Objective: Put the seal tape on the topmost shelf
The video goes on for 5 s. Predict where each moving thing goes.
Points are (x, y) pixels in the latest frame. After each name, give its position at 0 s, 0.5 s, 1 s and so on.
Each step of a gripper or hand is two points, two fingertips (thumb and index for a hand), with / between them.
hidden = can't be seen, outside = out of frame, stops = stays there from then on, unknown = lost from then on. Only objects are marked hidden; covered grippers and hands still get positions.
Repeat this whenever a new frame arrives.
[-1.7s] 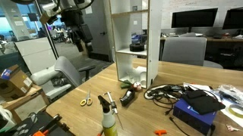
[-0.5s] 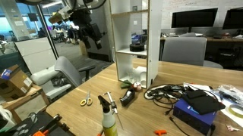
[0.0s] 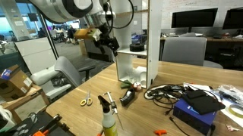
black tape dispenser: (128, 97) (128, 97) (128, 97) (128, 97) (128, 97) (128, 98) (129, 98) (130, 98) (129, 94) (125, 81) (120, 62)
human hand: outside outside (3, 77)/(6, 79) (4, 82)/(9, 84) (4, 86)/(11, 88) (4, 87)/(11, 89) (4, 88)/(12, 91) (3, 85)/(10, 88) outside outside outside
gripper: (116, 55)/(104, 54) (128, 72)/(116, 68) (133, 83)/(122, 79) (133, 90)/(123, 86) (131, 95)/(121, 90) (132, 98)/(122, 93) (135, 100)/(124, 95) (134, 100)/(127, 97) (134, 98)/(127, 95) (130, 83)/(123, 80) (125, 66)/(118, 65)

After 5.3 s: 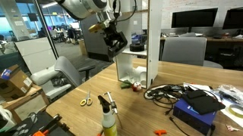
black tape dispenser: (117, 48) (107, 18) (114, 4) (125, 3) (133, 3) (136, 2) (139, 2) (142, 4) (143, 4) stops
gripper: (122, 50)/(115, 51) (113, 17)/(107, 22) outside/(114, 4) outside/(126, 3) outside/(133, 5) outside/(137, 2) outside/(138, 1) outside/(140, 2) outside/(140, 1) outside/(139, 9) (145, 1)/(137, 10)

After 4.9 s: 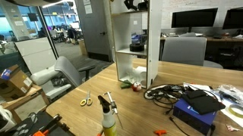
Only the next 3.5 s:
gripper: (147, 0)/(138, 10) outside/(134, 7) outside outside outside (101, 7)/(95, 12) (89, 24)/(82, 27) (71, 44)/(63, 43)

